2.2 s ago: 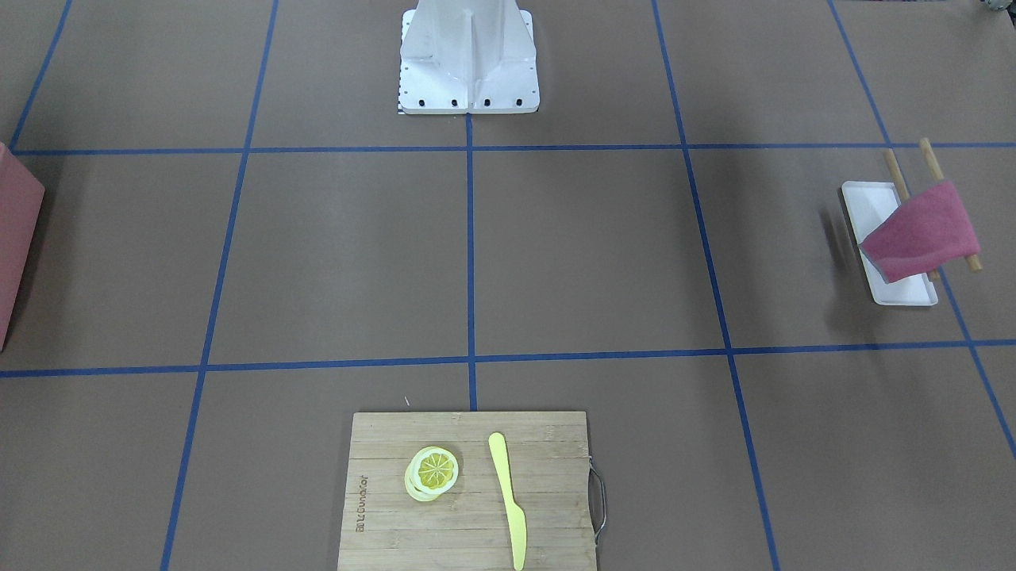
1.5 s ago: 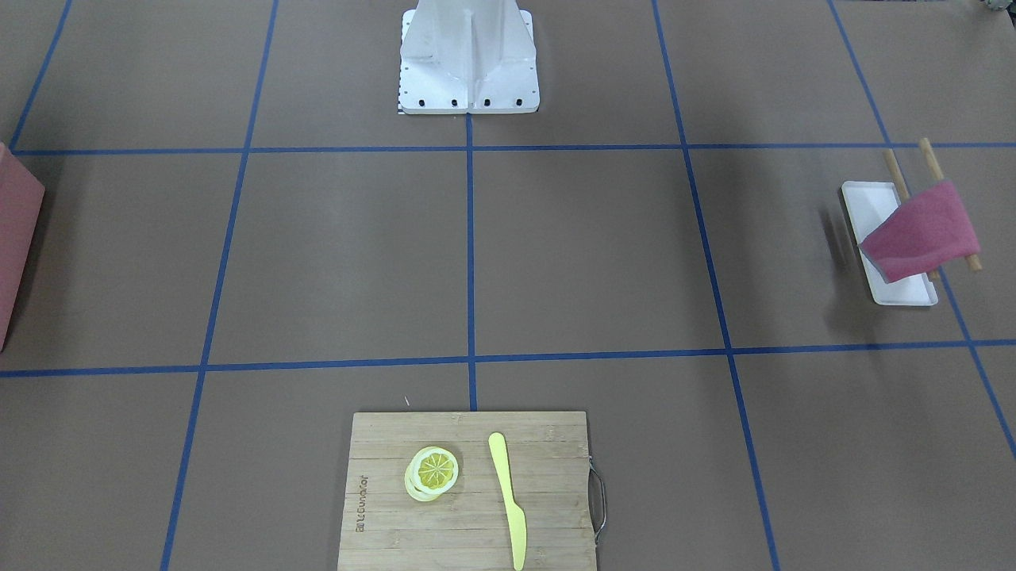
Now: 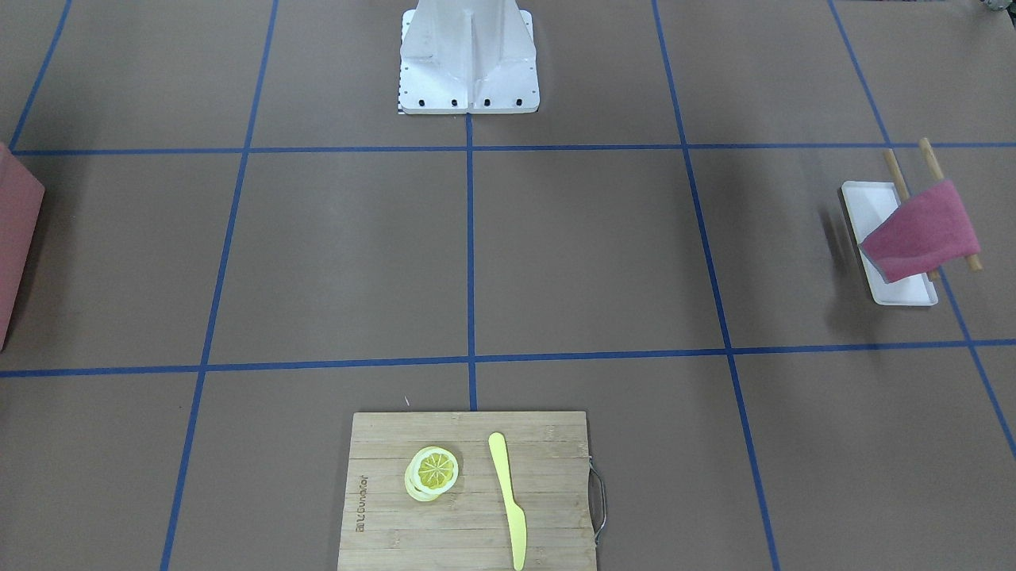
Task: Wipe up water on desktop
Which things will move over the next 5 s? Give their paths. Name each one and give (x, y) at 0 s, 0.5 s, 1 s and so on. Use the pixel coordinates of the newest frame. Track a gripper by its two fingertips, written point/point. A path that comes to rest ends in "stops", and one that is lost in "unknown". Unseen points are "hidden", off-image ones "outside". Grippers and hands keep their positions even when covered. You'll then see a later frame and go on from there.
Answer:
pink cloth: (919, 233) (919, 233) (919, 233) (919, 233) (919, 233) (919, 233) (919, 233) (918, 233) (925, 239) (939, 250) (951, 262)
robot's left gripper: outside outside outside/(1002, 231) (1006, 253)/(958, 243) (976, 252)/(949, 245) (968, 250)/(942, 242) (967, 250)/(946, 243) (970, 250)/(953, 245) (971, 249)/(966, 247) (983, 248)/(981, 248) (1010, 266)/(1009, 266)

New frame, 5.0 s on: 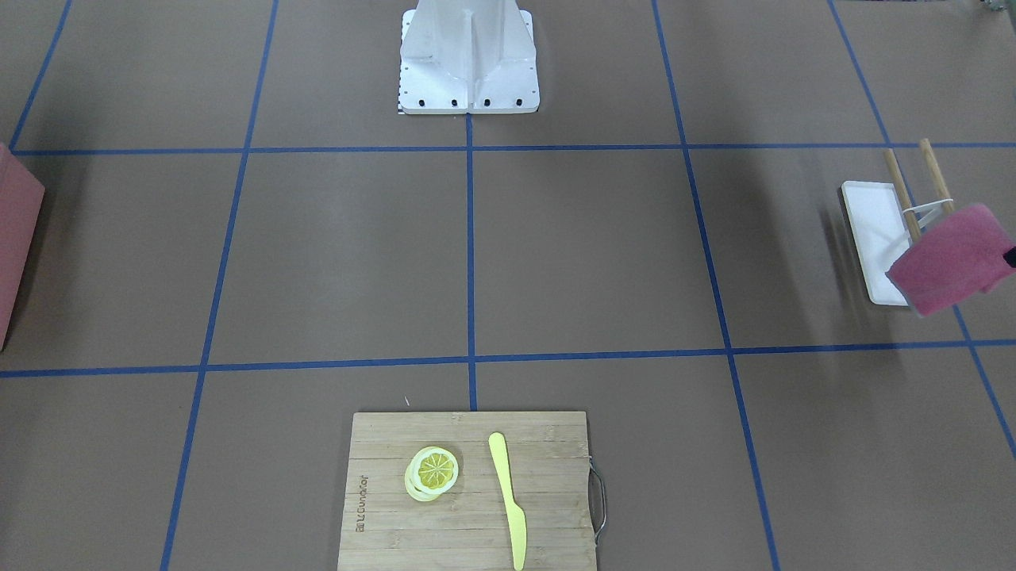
pink cloth: (952, 260) (926, 286) (899, 311) (820, 327) (705, 318) (608, 287) (512, 257) (445, 233) (437, 225) (452, 232) (455, 231)
robot's left gripper: (1008, 264)/(1007, 264) outside (1006, 306)/(1005, 307) (879, 335)/(879, 336) (724, 332)/(723, 333) (580, 316)/(579, 317) (511, 267)/(510, 268) (473, 227)/(472, 228) (466, 223)/(465, 224) (483, 231)/(482, 232) (483, 228)/(483, 228)
robot's right gripper: outside outside (10, 264)/outside (208, 275)/(137, 322) (370, 250)/(314, 294) (414, 234)/(362, 275) (432, 233)/(381, 274) (441, 230)/(391, 269) (445, 232)/(403, 264) (437, 239)/(412, 259) (441, 236)/(415, 257)

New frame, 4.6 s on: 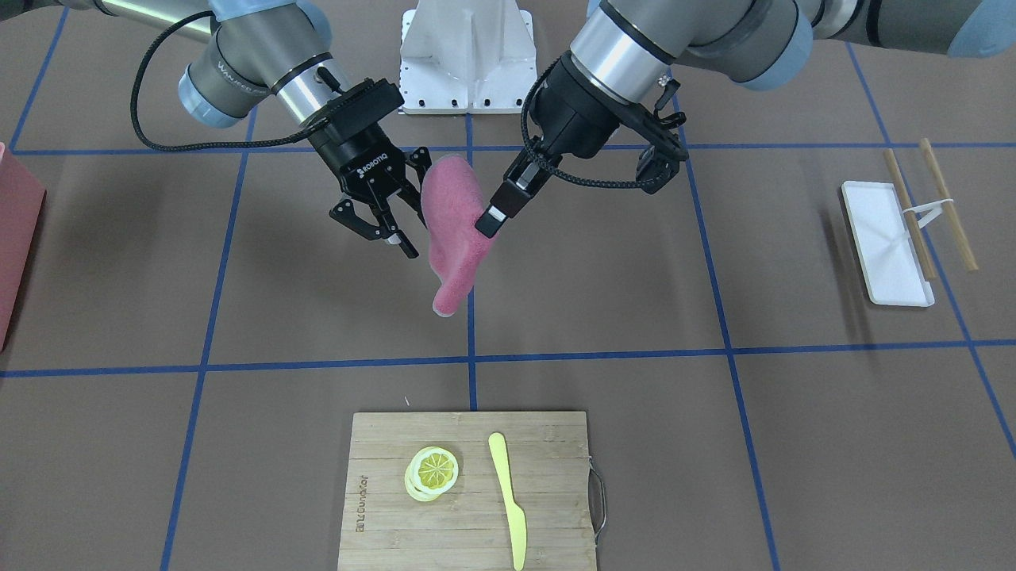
pink cloth: (454, 233) (455, 231) (456, 228) (457, 225) (453, 242) (449, 260) (444, 280) (432, 309) (379, 340) (317, 371) (280, 356)
robot's left gripper: (484, 231)/(483, 232) (483, 227)/(482, 228) (481, 226)/(480, 227) (481, 226)/(481, 227) (482, 226)/(482, 227) (490, 231)/(489, 233) (554, 241)/(527, 259) (660, 278)/(620, 292) (816, 317)/(752, 311) (1010, 326)/(923, 313) outside
robot's right gripper: (437, 239)/(412, 258) (444, 234)/(416, 256) (463, 208)/(414, 249) (453, 229)/(437, 242) (443, 237)/(443, 237) (441, 237)/(441, 237) (439, 237)/(439, 237) (408, 263)/(408, 263) (343, 306)/(343, 306) (254, 331)/(254, 331) (186, 283)/(186, 283)

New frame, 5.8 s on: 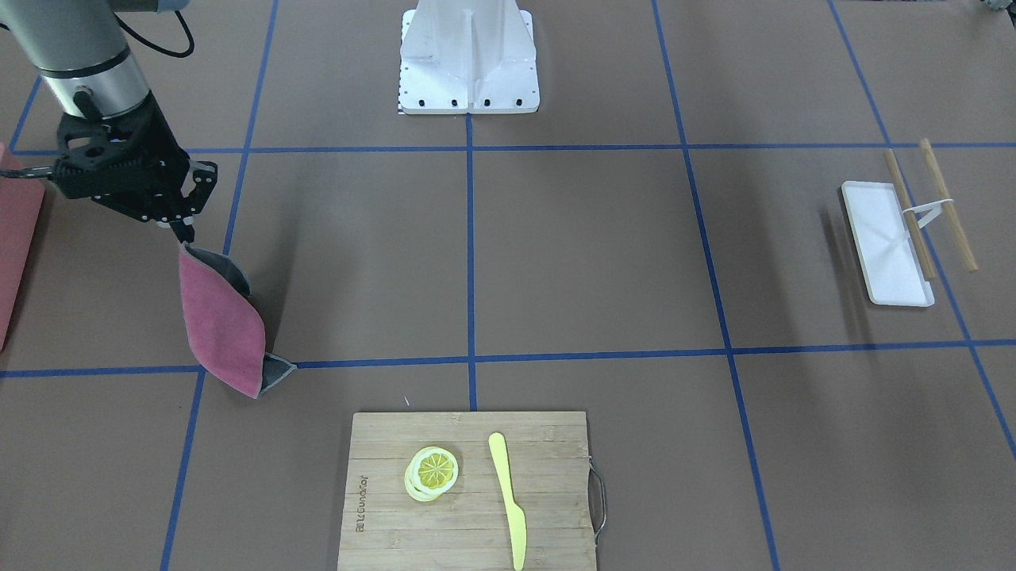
pink cloth: (225, 324) (242, 340) (276, 337) (322, 323) (374, 309) (426, 295) (408, 301) (344, 311) (276, 321) (257, 323) (314, 316)
robot's right gripper: (186, 239)/(186, 239) (257, 280)/(257, 280) (290, 319)/(290, 319) (378, 290)/(378, 290) (473, 256)/(473, 256) (489, 262)/(489, 262) (361, 274)/(361, 274) (229, 300)/(229, 300) (113, 311)/(113, 311) (207, 307)/(207, 307) (369, 274)/(369, 274)

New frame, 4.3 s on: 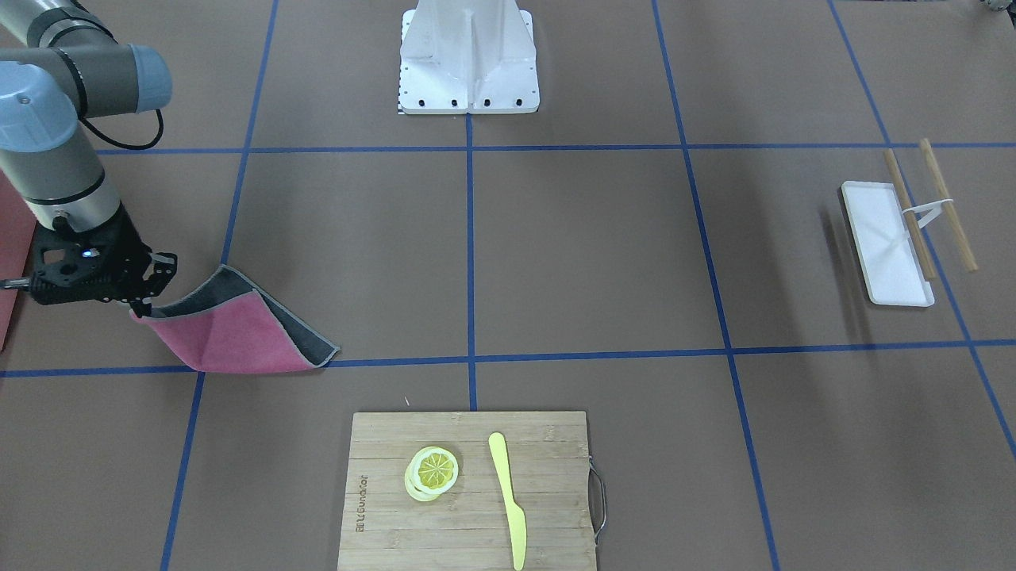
pink cloth: (238, 327) (281, 318) (362, 314) (448, 311) (454, 318) (383, 323) (300, 328) (239, 331) (180, 333) (117, 323) (57, 314)
robot's right gripper: (136, 313)/(136, 313) (303, 287)/(303, 287) (438, 270)/(438, 270) (520, 268)/(520, 268) (501, 277)/(501, 277) (354, 295)/(354, 295) (212, 314)/(212, 314) (105, 318)/(105, 318) (81, 321)/(81, 321) (6, 275)/(6, 275) outside

